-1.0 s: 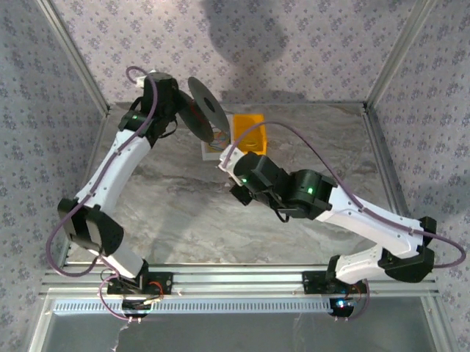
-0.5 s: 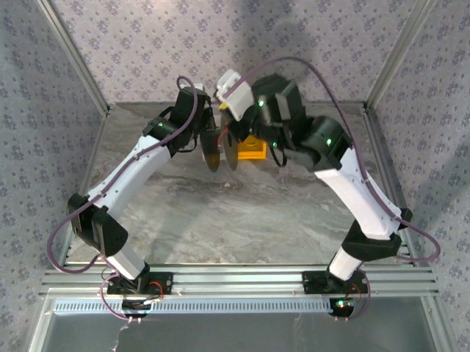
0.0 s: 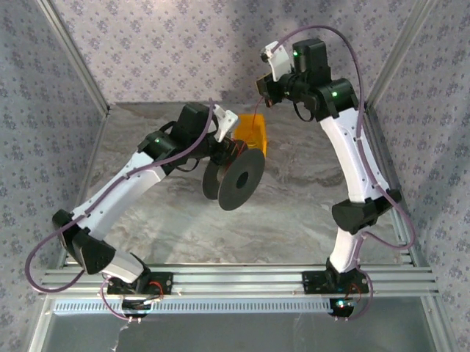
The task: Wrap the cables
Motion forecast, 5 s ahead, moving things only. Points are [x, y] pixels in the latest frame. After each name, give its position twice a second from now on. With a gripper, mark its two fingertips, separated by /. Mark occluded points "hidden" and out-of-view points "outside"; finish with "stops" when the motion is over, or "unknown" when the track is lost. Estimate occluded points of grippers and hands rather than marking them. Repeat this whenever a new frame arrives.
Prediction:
dark grey spool: [234, 175] [231, 157] [230, 131] [223, 113] [214, 119] [211, 122] [215, 125] [220, 125] [218, 123] [214, 122] [207, 125]
thin red cable: [239, 150] [234, 142] [231, 124] [226, 117] [217, 123] [213, 126] [214, 131] [218, 131] [216, 129] [212, 127] [203, 130]
robot's left gripper: [232, 145]/[233, 146] [219, 132]/[220, 133] [207, 102]/[208, 102] [189, 94]/[189, 93] [178, 110]/[179, 109] [175, 119]/[175, 117] [180, 125]/[180, 124] [188, 128]/[188, 127] [189, 121]/[190, 120] [177, 119]/[177, 118] [170, 124]/[170, 123]
robot's right gripper: [260, 82]/[260, 82] [273, 124]/[273, 124] [283, 126]/[283, 126] [269, 128]/[269, 128] [248, 135]/[248, 135] [243, 132]/[244, 132] [223, 138]/[223, 138] [218, 135]/[219, 135] [220, 129]/[221, 129] [222, 143]/[223, 142] [227, 158]/[233, 154]

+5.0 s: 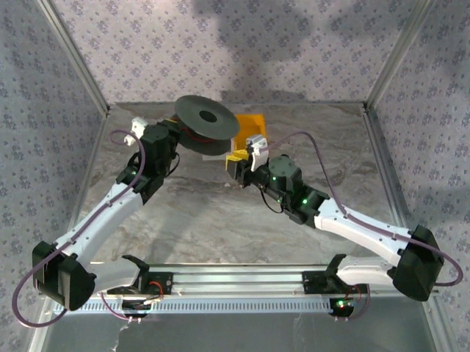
dark grey spool: [206, 125] [213, 128] [226, 139] [239, 151] [238, 157] [250, 177] [239, 188] [226, 198] [224, 203] [227, 208] [228, 209]
thin red cable: [203, 130] [211, 128] [224, 139] [236, 150] [234, 154] [249, 177] [239, 189] [226, 199] [224, 205] [227, 209] [228, 210]
robot's left gripper: [170, 123]/[170, 122] [181, 118]/[181, 117] [209, 122]/[209, 122] [217, 129]/[218, 129] [191, 142]/[203, 137] [172, 150]/[187, 144] [163, 167]/[186, 162] [164, 181]/[189, 177] [164, 184]/[190, 181] [135, 167]/[163, 162] [121, 187]/[146, 180]
robot's right gripper: [227, 157]/[233, 154] [270, 145]/[285, 144] [263, 150]/[272, 153] [260, 151]/[263, 152] [260, 153]/[260, 153] [264, 171]/[265, 171] [258, 183]/[259, 184] [239, 190]/[240, 190] [244, 204]/[260, 204] [296, 160]/[323, 158] [318, 174]/[343, 176]

